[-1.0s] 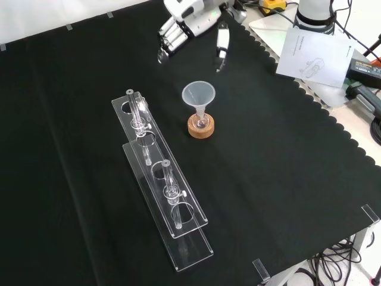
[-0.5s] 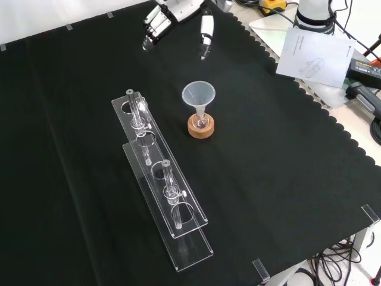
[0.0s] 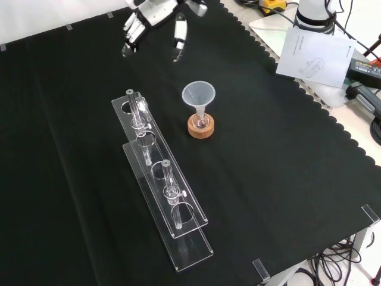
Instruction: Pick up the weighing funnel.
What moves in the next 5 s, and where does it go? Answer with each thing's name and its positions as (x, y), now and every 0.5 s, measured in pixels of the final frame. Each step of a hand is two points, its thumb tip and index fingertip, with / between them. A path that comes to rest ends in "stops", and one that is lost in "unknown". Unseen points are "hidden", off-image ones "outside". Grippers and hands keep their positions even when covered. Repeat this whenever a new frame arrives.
white five-fingered robot hand: (174, 62)/(124, 56) (160, 74)/(115, 73) (158, 87)/(120, 89) (160, 97)/(121, 100) (159, 103)/(125, 107) (157, 106)/(126, 110) (154, 107)/(129, 112) (152, 108)/(130, 113) (151, 108)/(131, 112) (152, 107)/(131, 109) (151, 105)/(129, 105)

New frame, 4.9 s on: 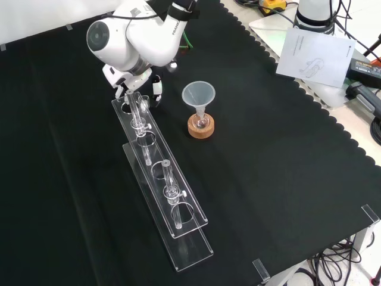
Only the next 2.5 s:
small glass weighing funnel: (144, 107) (140, 97) (140, 87) (143, 78) (146, 70) (149, 63)
white five-fingered robot hand: (152, 107)/(131, 108) (150, 97)/(121, 95) (150, 88)/(118, 83) (153, 79)/(120, 73) (157, 71)/(122, 63) (160, 65)/(123, 55)

